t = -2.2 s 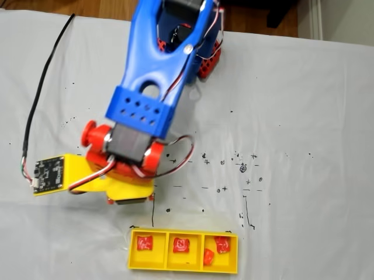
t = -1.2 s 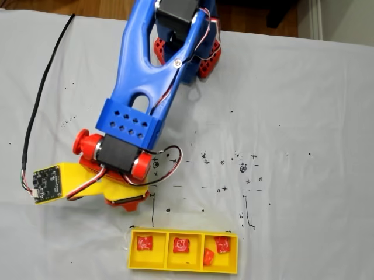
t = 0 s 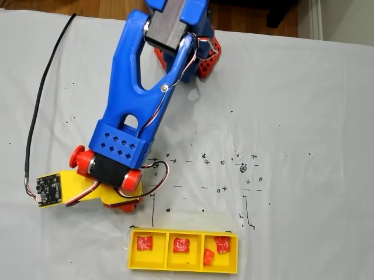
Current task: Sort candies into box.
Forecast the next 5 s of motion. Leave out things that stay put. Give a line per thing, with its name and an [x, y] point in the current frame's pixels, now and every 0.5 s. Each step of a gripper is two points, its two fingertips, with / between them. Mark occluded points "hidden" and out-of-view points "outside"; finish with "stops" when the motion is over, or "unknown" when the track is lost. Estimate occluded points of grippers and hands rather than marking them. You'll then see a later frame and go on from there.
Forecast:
gripper: [140, 204]/[108, 213] [140, 208]/[116, 215] [140, 210]/[130, 212] [146, 217]/[135, 218] [188, 236]/[176, 236] [206, 260]/[194, 261] [205, 260]/[194, 261] [205, 269]/[194, 270] [205, 263]/[153, 267] [194, 253]/[187, 253] [161, 221]/[161, 221]

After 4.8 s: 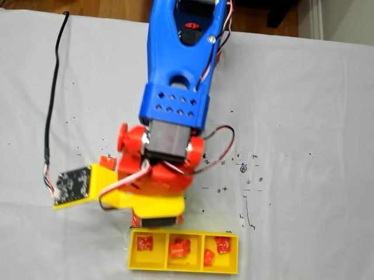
gripper: [173, 239]/[173, 239] [138, 199]/[138, 199] [116, 170]/[115, 170] [111, 173]/[106, 174] [112, 177]/[74, 182] [111, 181]/[70, 187] [117, 185]/[86, 191] [116, 186]/[106, 188] [123, 220]/[112, 221] [157, 243]/[145, 243] [163, 263]/[151, 263]

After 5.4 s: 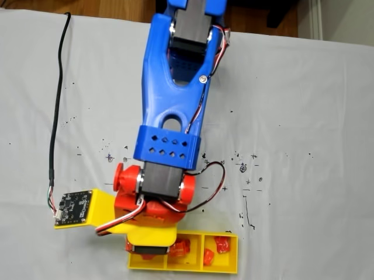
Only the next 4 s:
gripper: [169, 262]/[158, 262] [169, 265]/[148, 266] [169, 264]/[126, 266] [172, 238]/[172, 238] [196, 177]/[196, 177] [196, 134]/[196, 134] [195, 136]/[195, 136] [191, 144]/[189, 144] [189, 144]/[189, 144]

